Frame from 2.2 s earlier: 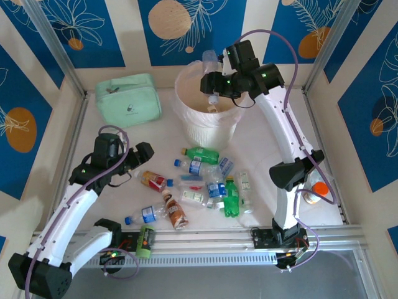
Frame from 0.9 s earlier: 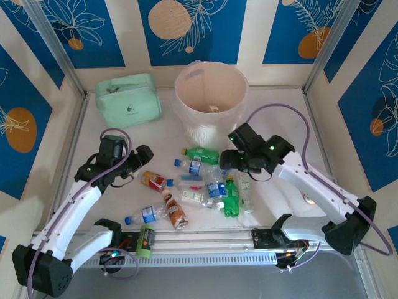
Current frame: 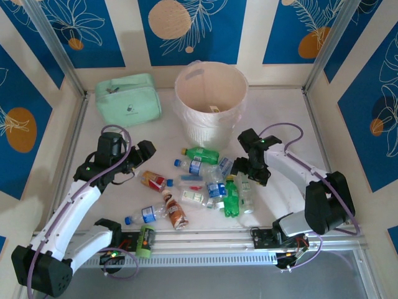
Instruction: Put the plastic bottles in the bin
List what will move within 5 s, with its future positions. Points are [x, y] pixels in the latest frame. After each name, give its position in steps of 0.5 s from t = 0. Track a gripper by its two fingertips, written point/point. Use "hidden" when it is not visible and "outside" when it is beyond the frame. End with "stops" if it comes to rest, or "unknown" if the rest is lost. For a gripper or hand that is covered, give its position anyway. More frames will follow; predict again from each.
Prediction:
clear bottle with green and white label: [245, 191] [246, 190] [247, 190] [245, 168] [237, 147] [212, 131] [202, 132] [198, 131] [194, 126] [183, 115] [184, 116]
robot's left gripper: [140, 159]/[154, 149] [141, 158]/[155, 148] [142, 157]/[155, 147] [143, 155]/[156, 145] [160, 133]/[166, 125] [195, 128]/[195, 123] [203, 125]/[200, 123] [204, 125]/[201, 123] [195, 119]/[195, 116] [182, 108]/[181, 103] [182, 111]/[180, 104]
robot's right gripper: [238, 175]/[258, 182] [240, 175]/[258, 182] [242, 176]/[256, 181] [247, 170]/[260, 174] [238, 125]/[248, 130] [213, 112]/[217, 117] [203, 112]/[207, 117] [199, 111]/[203, 116] [207, 106]/[216, 113] [188, 133]/[201, 133] [183, 131]/[195, 130]

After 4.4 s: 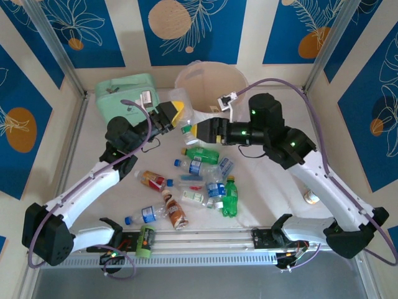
clear bottle with green and white label: [183, 115] [184, 115] [184, 116] [185, 116] [192, 103] [203, 83] [209, 83] [209, 103] hidden [208, 110] [208, 110]
robot's left gripper: [182, 109]/[182, 104] [182, 111]/[180, 104] [183, 111]/[181, 104] [182, 112]/[180, 105] [168, 118]/[174, 108] [147, 141]/[162, 131] [140, 152]/[155, 142] [137, 157]/[152, 146] [134, 168]/[149, 156] [136, 177]/[148, 164] [139, 169]/[150, 157]
robot's right gripper: [193, 130]/[204, 131] [183, 132]/[196, 131] [182, 131]/[192, 131] [184, 132]/[191, 132] [186, 123]/[194, 123] [209, 89]/[216, 91] [206, 94]/[214, 95] [197, 98]/[211, 99] [187, 102]/[203, 100] [197, 159]/[215, 154] [211, 180]/[230, 178]

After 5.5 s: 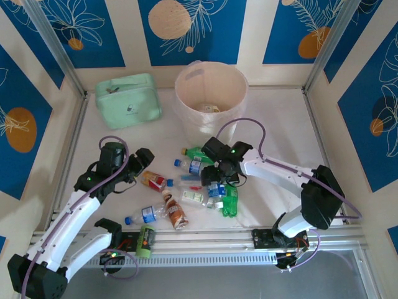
blue-label bottle with white cap: [215, 185] [216, 185] [212, 180] [195, 162] [183, 155] [180, 150] [177, 146] [174, 141] [173, 137] [172, 135] [173, 133]
robot's left gripper: [140, 168]/[151, 156] [140, 167]/[151, 155] [142, 164]/[153, 152] [165, 133]/[167, 124] [181, 134]/[178, 131] [185, 136]/[182, 134] [184, 132]/[182, 130] [172, 125]/[169, 119] [168, 123]/[164, 117] stops
robot's right gripper: [209, 182]/[227, 180] [208, 185]/[225, 183] [206, 179]/[220, 178] [185, 160]/[195, 160] [175, 155]/[182, 154] [172, 156]/[178, 155] [172, 154]/[180, 153] [181, 154]/[193, 153] [183, 154]/[191, 156] [181, 154]/[188, 156] [181, 154]/[185, 155]

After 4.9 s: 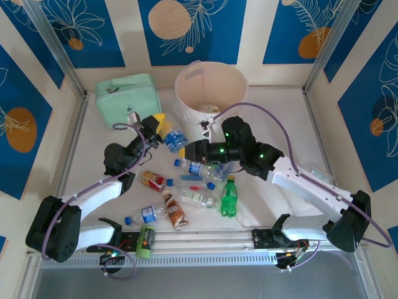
blue-label bottle with white cap: [172, 135] [177, 125] [207, 91] [221, 77] [221, 96] [223, 107] stops
robot's left gripper: [168, 121]/[164, 116] [164, 127]/[162, 117] [152, 136]/[161, 126] [150, 142]/[161, 133] [142, 154]/[156, 143] [132, 170]/[147, 158] [135, 183]/[146, 170] [132, 183]/[140, 170] [134, 181]/[141, 170] [137, 177]/[142, 169] [140, 171]/[143, 166]
robot's right gripper: [181, 154]/[184, 154] [185, 146]/[189, 146] [211, 107]/[216, 108] [223, 96]/[229, 98] [223, 94]/[236, 98] [216, 96]/[233, 98] [194, 149]/[210, 144] [184, 159]/[200, 154] [181, 162]/[197, 157] stops

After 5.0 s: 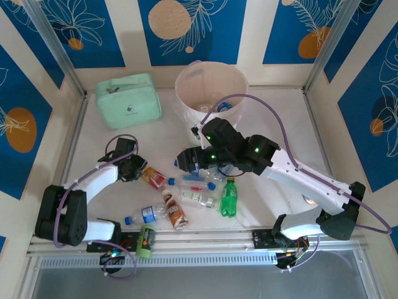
bottle with red and gold label: [154, 178] [159, 150] [162, 127] [171, 127] [176, 128] [174, 127] [178, 124] [193, 107] [206, 83] [208, 84] [198, 98]
robot's left gripper: [140, 171]/[143, 166] [146, 140]/[147, 135] [151, 111]/[150, 108] [166, 106]/[163, 104] [171, 107]/[168, 104] [171, 106]/[168, 103] [175, 113]/[167, 103] [148, 125]/[155, 114] [142, 148]/[155, 137] [137, 157]/[152, 146] [136, 159]/[152, 149]
robot's right gripper: [181, 161]/[197, 157] [177, 150]/[192, 150] [176, 139]/[190, 144] [175, 130]/[187, 137] [173, 128]/[182, 134] [174, 128]/[181, 133] [175, 129]/[181, 133] [193, 112]/[200, 116] [205, 83]/[213, 87] [205, 83]/[218, 89] [205, 84]/[221, 89]

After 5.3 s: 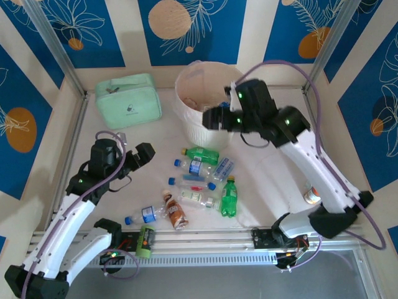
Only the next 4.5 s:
green bottle with yellow cap: [229, 197] [229, 197] [229, 197] [230, 197] [229, 188] [210, 177] [189, 168] [186, 167] [187, 162] [183, 154]
robot's left gripper: [136, 160]/[152, 149] [138, 157]/[153, 147] [139, 155]/[155, 144] [139, 155]/[155, 144] [139, 155]/[155, 144] [165, 137]/[171, 130] [184, 142]/[187, 139] [186, 141]/[187, 140] [185, 135]/[185, 134] [175, 130]/[175, 127]
robot's right gripper: [207, 118]/[225, 119] [224, 182]/[244, 184] [222, 189]/[241, 193] [224, 194]/[240, 197] [225, 189]/[237, 192] [199, 164]/[208, 166] [183, 166]/[189, 165] [180, 167]/[186, 165] [180, 162]/[190, 161] [186, 158]/[197, 158]

